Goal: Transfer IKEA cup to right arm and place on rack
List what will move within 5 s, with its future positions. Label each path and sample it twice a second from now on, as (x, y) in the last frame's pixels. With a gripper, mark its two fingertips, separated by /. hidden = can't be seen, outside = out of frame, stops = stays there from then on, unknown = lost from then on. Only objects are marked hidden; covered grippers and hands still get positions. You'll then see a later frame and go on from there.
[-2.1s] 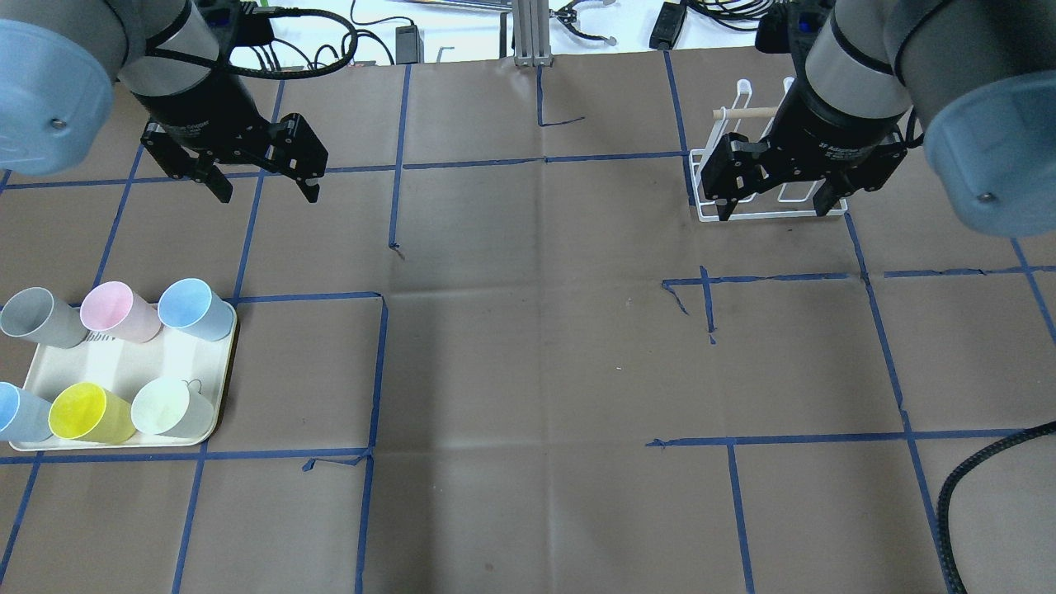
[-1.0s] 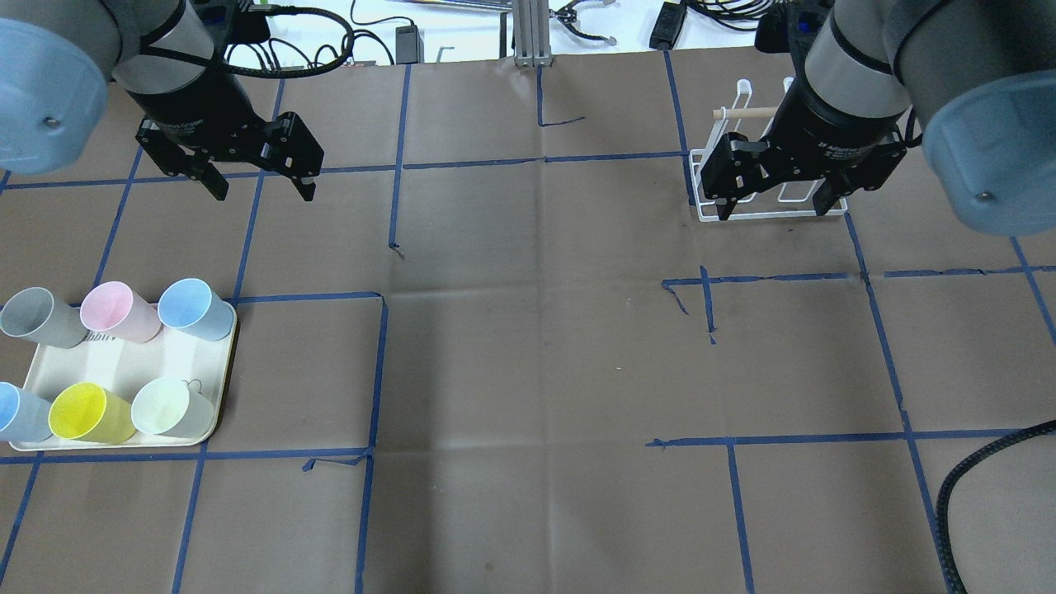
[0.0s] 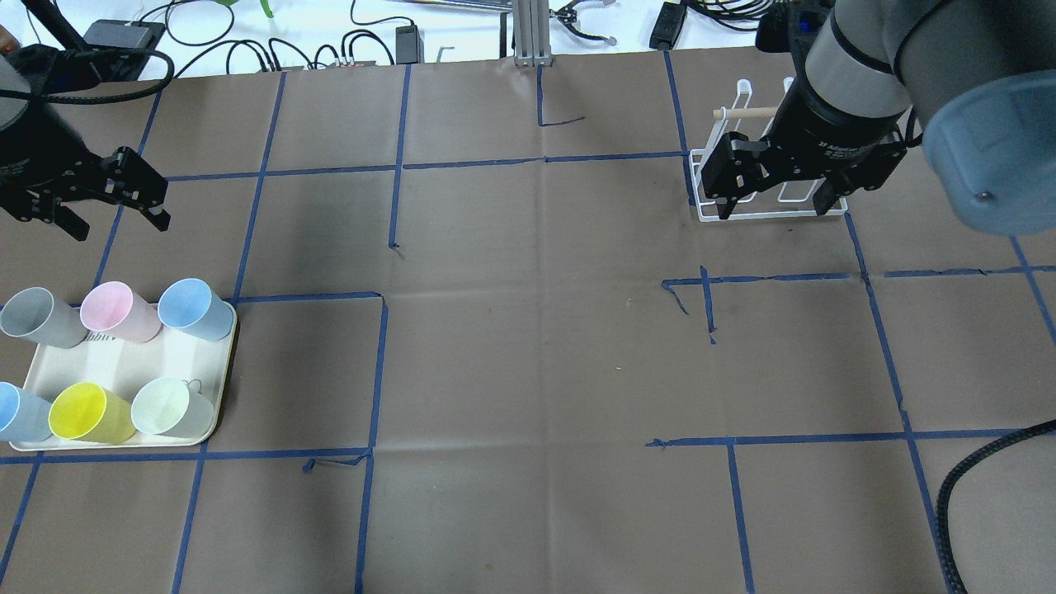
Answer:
light blue cup: (196, 310) (196, 310) (196, 310) (196, 310) (196, 310) (194, 309) (178, 305) (140, 285) (99, 248) (161, 175) (220, 140)
robot's left gripper: (90, 234)/(166, 225) (115, 272)/(183, 267) (154, 298)/(216, 298) (171, 306)/(230, 308) (177, 301)/(233, 304) (194, 304)/(222, 305) (196, 295)/(198, 295) (156, 277)/(158, 277) (117, 233)/(118, 233) (168, 168)/(170, 168) (236, 109)/(237, 109)
robot's right gripper: (724, 212)/(811, 209) (723, 213)/(810, 210) (722, 214)/(810, 210) (716, 211)/(801, 209) (686, 147)/(766, 148) (661, 142)/(737, 153) (636, 148)/(703, 179) (603, 152)/(653, 207) (586, 134)/(620, 200) (568, 142)/(589, 217) (575, 132)/(592, 208)

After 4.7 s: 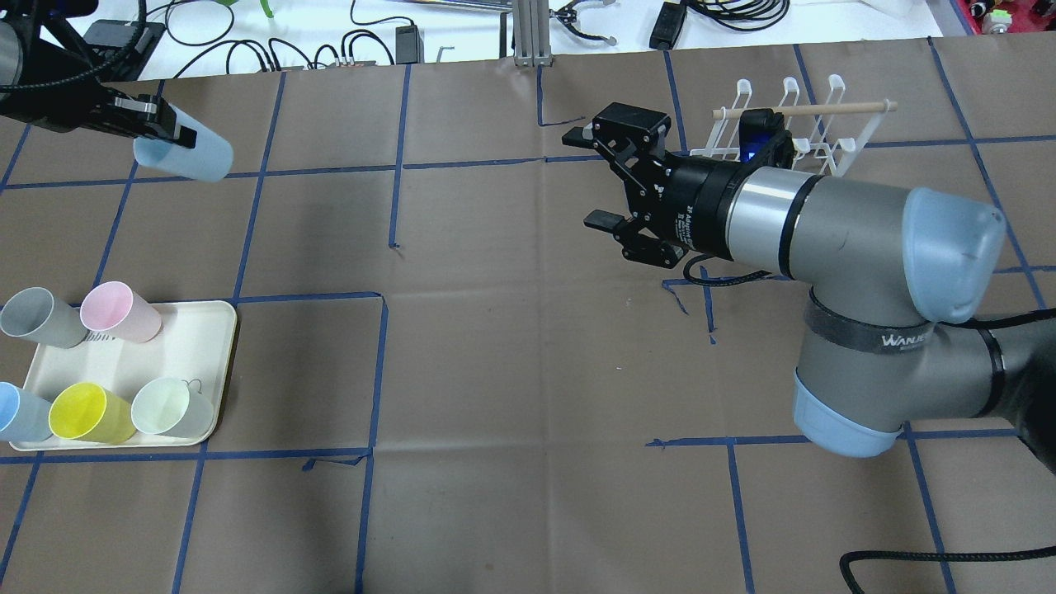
light blue cup: (183, 148) (240, 135) (297, 122) (353, 116) (399, 149) (446, 183) (457, 188) (463, 190) (469, 191) stops
robot's left gripper: (191, 141)/(192, 141) (258, 100)/(259, 101) (305, 112)/(306, 112) (363, 129)/(364, 130) (422, 168)/(423, 169) (454, 201)/(455, 202) (469, 209)/(470, 210) (469, 205)/(470, 206) (476, 207)/(477, 207) stops
robot's right gripper: (569, 138)/(588, 214) (576, 132)/(593, 208) (577, 140)/(593, 214) (575, 147)/(592, 219) (577, 150)/(593, 221) (578, 152)/(594, 223) (586, 151)/(600, 222) (578, 159)/(588, 233) (551, 172)/(564, 245) (519, 173)/(535, 245) (501, 166)/(516, 240)

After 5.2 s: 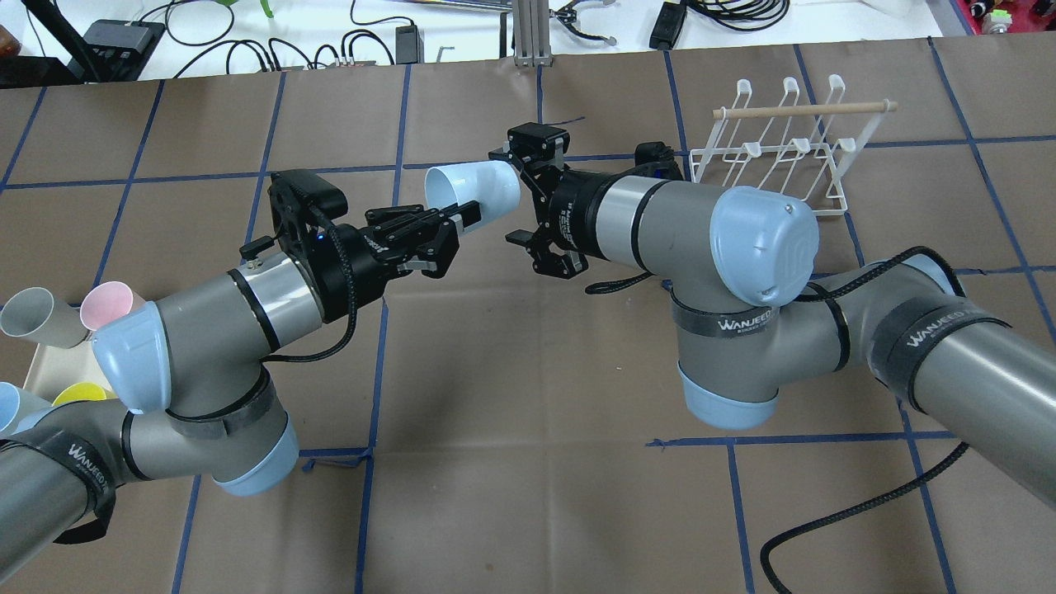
light blue cup: (472, 191) (472, 191) (472, 191) (471, 191) (469, 191) (471, 189) (481, 175) (505, 154) (583, 104) (653, 77) (728, 72)
robot's left gripper: (478, 207)/(479, 208) (478, 206)/(479, 206) (478, 206)/(479, 206) (478, 205)/(479, 206) (478, 204)/(479, 205) (473, 198)/(482, 201) (442, 187)/(487, 205) (388, 183)/(439, 199) (332, 176)/(385, 173) (282, 164)/(342, 144) (246, 186)/(321, 167)
robot's right gripper: (497, 157)/(511, 232) (486, 151)/(501, 225) (479, 147)/(494, 221) (478, 151)/(492, 218) (476, 158)/(487, 211) (475, 158)/(486, 211) (474, 157)/(486, 210) (505, 120)/(515, 174) (582, 62)/(598, 112) (649, 33)/(678, 69) (715, 32)/(755, 46)

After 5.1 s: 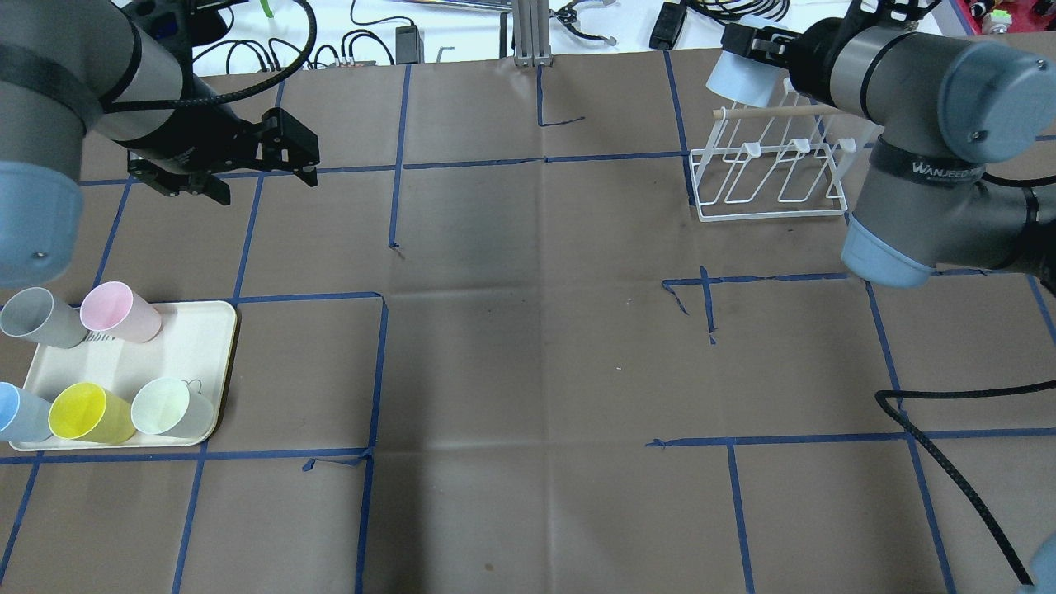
light blue cup: (744, 71) (750, 60) (757, 49) (763, 38) (747, 45) (740, 58) (737, 76) (732, 107) stops
off-white cup: (172, 409) (172, 409) (172, 409) (172, 409) (172, 409) (172, 409) (172, 409) (170, 409) (162, 406) (139, 394) (83, 337)
robot's left gripper: (232, 197)/(311, 180) (168, 236)/(253, 233) (67, 334)/(146, 333) (62, 383)/(136, 380) (105, 381)/(172, 375) (147, 397)/(210, 392) (160, 406)/(220, 401) (167, 405)/(211, 402) (185, 402)/(186, 402) (157, 387)/(158, 387) (72, 327)/(73, 327)
robot's right gripper: (728, 33)/(771, 43) (757, 24)/(806, 21) (759, 1)/outside (747, 13)/(793, 6) (726, 26)/(770, 19) (720, 39)/(763, 33) (718, 57)/(760, 52) (714, 51)/(773, 43) (712, 7)/(773, 10) outside/(713, 8) (605, 27)/(631, 95)

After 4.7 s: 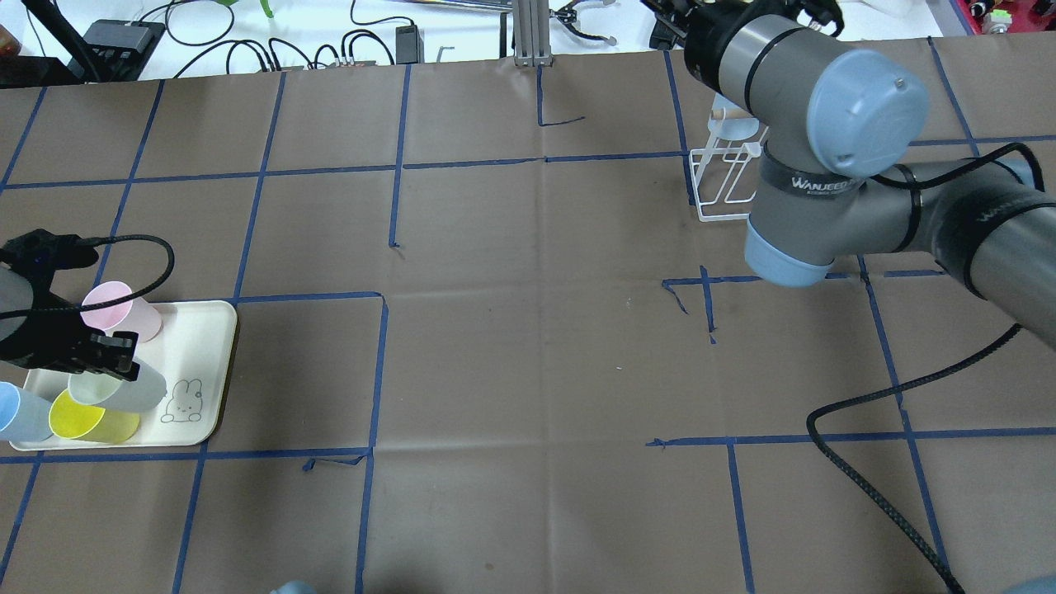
off-white cup: (117, 384) (64, 310) (85, 200) (170, 112) (256, 87) (340, 91) (405, 95) (433, 98) (461, 101) (484, 105) (485, 112)
robot's left gripper: (133, 374)/(134, 374) (44, 294)/(45, 294) (85, 192)/(86, 192) (168, 95)/(169, 95) (241, 69)/(242, 69) (327, 73)/(328, 74) (420, 129)/(421, 130) (477, 125)/(478, 126) (483, 127)/(484, 128) (485, 130)/(486, 131) (486, 138)/(487, 139)
robot's right gripper: outside/(679, 36) (603, 34)/(618, 109) (606, 44)/(613, 122) (608, 56)/(614, 132) (611, 57)/(617, 133) (612, 57)/(619, 133) (613, 58)/(619, 134) (619, 62)/(625, 138) (582, 88)/(592, 160) (549, 86)/(561, 158) (514, 77)/(529, 147)

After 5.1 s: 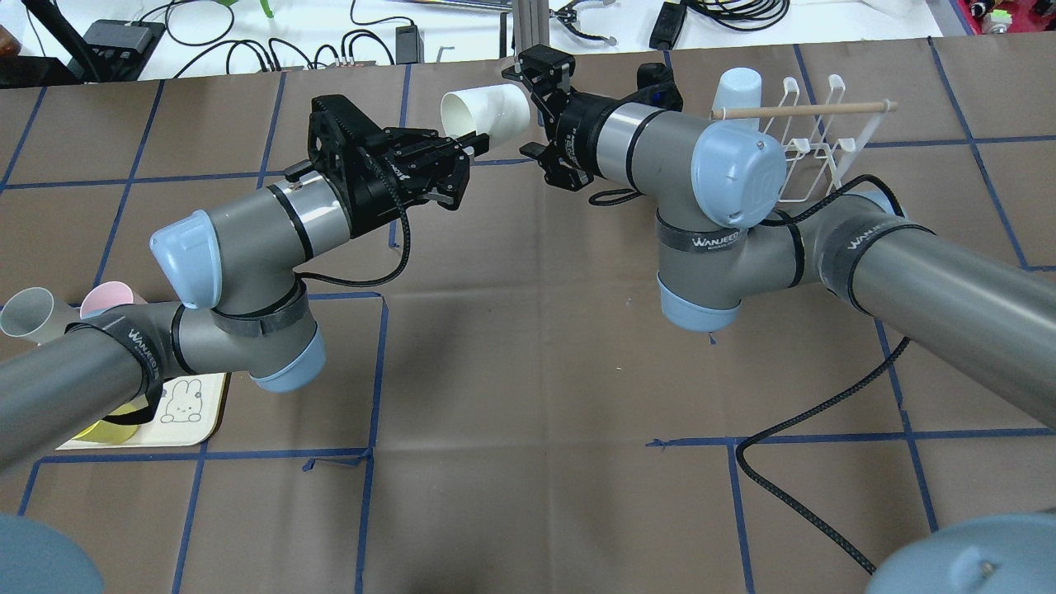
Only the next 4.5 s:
off-white cup: (485, 114) (485, 115) (485, 115) (482, 115) (482, 115) (482, 115) (508, 98) (538, 78) (612, 42) (717, 20)
robot's left gripper: (486, 139)/(487, 139) (486, 138)/(487, 139) (486, 138)/(487, 139) (486, 137)/(487, 137) (485, 135)/(486, 136) (471, 124)/(495, 142) (435, 113)/(482, 145) (334, 104)/(384, 133) (277, 83)/(330, 101) (250, 88)/(309, 89)
robot's right gripper: (510, 74)/(525, 144) (494, 72)/(511, 140) (486, 75)/(502, 143) (483, 78)/(497, 139) (482, 84)/(493, 134) (482, 82)/(493, 132) (482, 80)/(494, 130) (511, 59)/(521, 109) outside/(635, 40) outside/(743, 1)

